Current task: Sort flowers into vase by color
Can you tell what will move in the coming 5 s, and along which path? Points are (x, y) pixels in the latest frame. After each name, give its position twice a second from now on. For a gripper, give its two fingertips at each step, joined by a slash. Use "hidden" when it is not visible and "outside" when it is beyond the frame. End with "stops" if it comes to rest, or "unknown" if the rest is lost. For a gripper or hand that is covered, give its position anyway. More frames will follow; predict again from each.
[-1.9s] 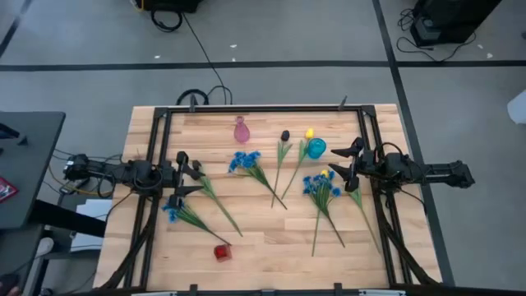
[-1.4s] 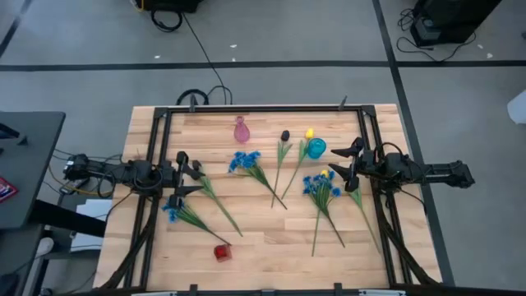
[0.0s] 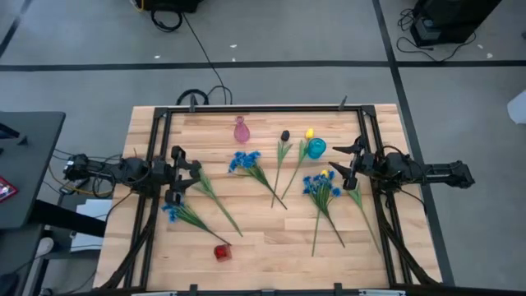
black tulip: (216, 197) (216, 197) (216, 197) (216, 197) (216, 197) (216, 197) (216, 197) (216, 198) (215, 197) (205, 174) (203, 162)
black tulip: (215, 198) (215, 198) (215, 198) (215, 198) (215, 198) (215, 198) (215, 198) (215, 198) (214, 197) (203, 176) (201, 164)
blue flower bunch: (191, 218) (191, 218) (191, 218) (191, 218) (191, 218) (191, 218) (191, 218) (191, 218) (191, 218) (182, 213) (182, 205)
robot's left gripper: (201, 169)/(200, 180) (204, 163)/(204, 173) (214, 162)/(215, 172) (228, 175)/(232, 180) (215, 190)/(223, 192) (212, 195)/(222, 195) (207, 193)/(215, 193) (206, 190)/(212, 190) (206, 188)/(211, 188) (202, 169)/(204, 171) (202, 156)/(205, 159)
robot's right gripper: (329, 162)/(332, 148) (338, 142)/(341, 134) (328, 160)/(328, 151) (309, 169)/(311, 158) (303, 177)/(304, 164) (299, 183)/(300, 169) (299, 189)/(299, 176) (299, 190)/(299, 176) (299, 191)/(298, 177) (296, 171)/(299, 157) (296, 165)/(299, 152)

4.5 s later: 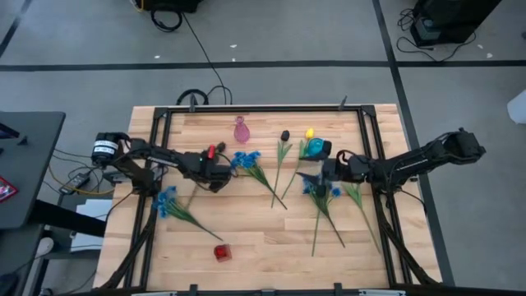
black tulip: (205, 174) (203, 162) (206, 156) (209, 147) (228, 127) (248, 112) (248, 112) (248, 110) (250, 99) (246, 92) (243, 89)
black tulip: (203, 176) (201, 164) stops
blue flower bunch: (182, 213) (182, 205) (181, 200) (180, 195) stops
robot's left gripper: (202, 169)/(204, 171) (202, 156)/(205, 159) (206, 153)/(207, 153) (209, 144)/(209, 145) (232, 126)/(232, 127) (250, 112)/(250, 112) (252, 113)/(252, 114) (245, 114)/(245, 114) (253, 105)/(253, 105) (245, 94)/(245, 94) (240, 88)/(240, 88)
robot's right gripper: (296, 171)/(299, 157) (296, 165)/(299, 152) (297, 161)/(301, 148) (297, 158)/(301, 146) (297, 156)/(302, 144) (298, 153)/(303, 141) (300, 145)/(307, 135) (301, 140)/(307, 131) (279, 148)/(283, 136) stops

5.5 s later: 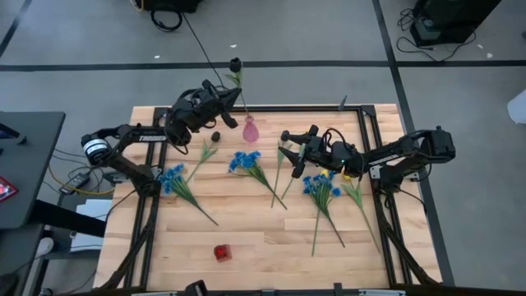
black tulip: (240, 86) (247, 99) (250, 108) (255, 117) (259, 122) (260, 127) (256, 124) stops
pink vase: (251, 130) (251, 130) (251, 133) (255, 139) (255, 144) stops
robot's left gripper: (240, 88)/(241, 89) (247, 102)/(247, 102) (251, 110)/(251, 110) (255, 118)/(256, 119) (259, 125)/(259, 126) (260, 128)/(260, 129) (260, 129)/(260, 131) (258, 128)/(259, 135) (243, 128)/(245, 137) (228, 134)/(233, 141) (215, 136)/(221, 141)
robot's right gripper: (279, 147)/(284, 135) (279, 147)/(284, 135) (279, 149)/(283, 137) (278, 151)/(283, 139) (277, 150)/(282, 139) (260, 148)/(267, 135) (252, 150)/(258, 138) (253, 150)/(258, 138) (253, 149)/(259, 138) (255, 150)/(261, 139) (261, 147)/(267, 135)

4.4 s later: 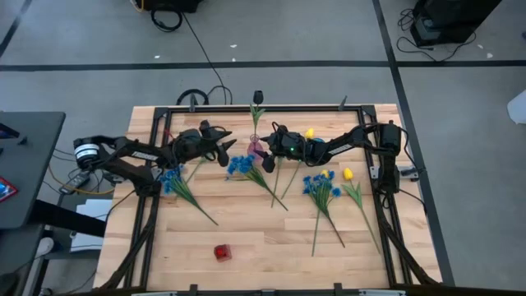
black tulip: (201, 161) (201, 161) (201, 161) (201, 161) (201, 161) (202, 160) (205, 152) (212, 134) (222, 127) (229, 123) (233, 121)
blue flower bunch: (182, 192) (182, 192) (182, 192) (182, 192) (182, 192) (182, 192) (186, 186) (192, 176) stops
robot's left gripper: (232, 133)/(236, 140) (218, 136)/(224, 142) (209, 140)/(216, 145) (200, 147)/(207, 152) (206, 143)/(212, 148) (210, 146)/(212, 148) (218, 142)/(218, 142) (225, 119)/(225, 119) (231, 112)/(231, 112) stops
robot's right gripper: (255, 150)/(261, 139) (261, 147)/(267, 135) (264, 154)/(269, 142) (266, 157)/(270, 144) (263, 163)/(267, 149) (262, 163)/(265, 149) (266, 159)/(271, 145) (270, 157)/(275, 144) (270, 156)/(276, 142) (264, 150)/(270, 137) (255, 151)/(262, 138)

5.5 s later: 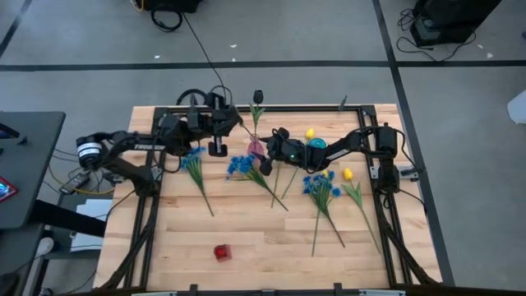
black tulip: (238, 118) (249, 127) (256, 133) stops
robot's left gripper: (239, 117)/(239, 117) (251, 122)/(251, 122) (262, 127)/(262, 127) (263, 128)/(263, 129) (261, 125)/(261, 126) (262, 125)/(262, 126) (261, 125)/(262, 126) (260, 123)/(260, 124) (253, 125)/(253, 126) stops

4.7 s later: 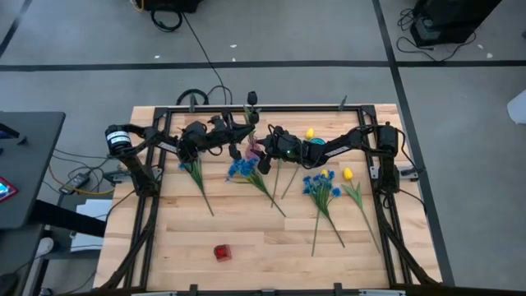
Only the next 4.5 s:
robot's left gripper: (255, 127)/(255, 128) (253, 125)/(253, 125) (253, 123)/(254, 125) (243, 124)/(245, 131) (239, 141)/(241, 147) (239, 142)/(242, 149) (240, 145)/(242, 151) (242, 150)/(243, 156) stops
robot's right gripper: (251, 151)/(255, 143) (251, 151)/(255, 143) (251, 151)/(255, 143) (251, 151)/(255, 143) (252, 153)/(256, 143) (264, 154)/(272, 143) (269, 166)/(278, 161) (274, 172)/(282, 169) (279, 171)/(280, 170) (284, 159)/(284, 159)

